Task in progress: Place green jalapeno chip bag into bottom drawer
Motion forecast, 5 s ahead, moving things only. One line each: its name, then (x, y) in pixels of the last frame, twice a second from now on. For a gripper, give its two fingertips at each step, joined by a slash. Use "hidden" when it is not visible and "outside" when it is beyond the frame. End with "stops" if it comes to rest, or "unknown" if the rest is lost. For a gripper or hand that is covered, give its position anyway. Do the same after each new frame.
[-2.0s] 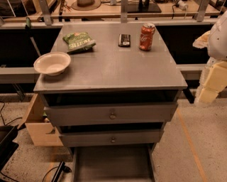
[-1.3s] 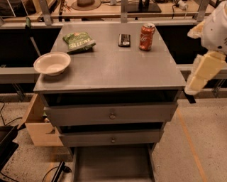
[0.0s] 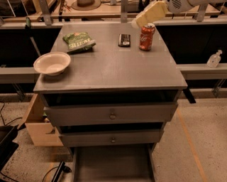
green jalapeno chip bag: (79, 43) (79, 43) (79, 43) (79, 43) (79, 43) (79, 43) (79, 43) (79, 43) (77, 42) (75, 42) (73, 41)
robot gripper: (135, 26)/(134, 22) (125, 25)/(125, 22) (112, 25)/(112, 22) (99, 26)/(99, 23) (90, 28)/(89, 25) (82, 31)/(82, 28) (75, 36)/(75, 33) (71, 41)/(71, 37) (70, 43)/(70, 36) (70, 43)/(70, 34) (70, 42)/(70, 32)

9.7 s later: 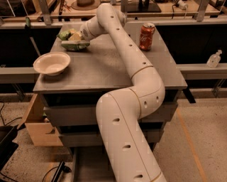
green jalapeno chip bag: (73, 41) (73, 41) (73, 41) (75, 42) (79, 42) (81, 41) (89, 33) (97, 24) (107, 14) (119, 9) (132, 17)
robot gripper: (70, 41)/(70, 32) (70, 41)/(71, 32) (71, 41)/(71, 33) (76, 40)/(73, 34) (84, 41)/(79, 35) (85, 39)/(80, 33) (92, 28)/(87, 23) (100, 17)/(96, 12) (111, 7)/(109, 5) (125, 2)/(123, 1) (140, 8)/(139, 4)

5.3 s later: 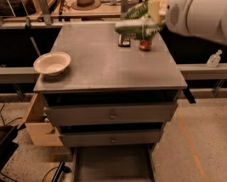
green jalapeno chip bag: (141, 22) (131, 67) (128, 82) (141, 84) (154, 85) (165, 105) (174, 161) (165, 170) (152, 170) (132, 170) (121, 169)
robot gripper: (150, 11)/(150, 5) (137, 60)/(137, 55) (133, 80)/(133, 75) (147, 78)/(147, 73) (161, 77)/(161, 72) (173, 94)/(173, 89) (181, 149)/(181, 144) (174, 161)/(174, 157) (159, 164)/(159, 160) (136, 166)/(136, 162) (123, 164)/(124, 161)

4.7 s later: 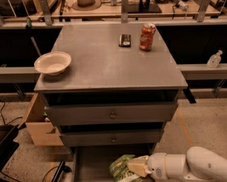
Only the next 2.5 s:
green jalapeno chip bag: (126, 170) (118, 168) (111, 166) (110, 166) (109, 167) (108, 167)
robot gripper: (128, 166)/(128, 162) (121, 163)/(121, 160) (113, 160)/(114, 157) (111, 159)/(112, 156) (109, 159)/(110, 156) (108, 159)/(109, 155)

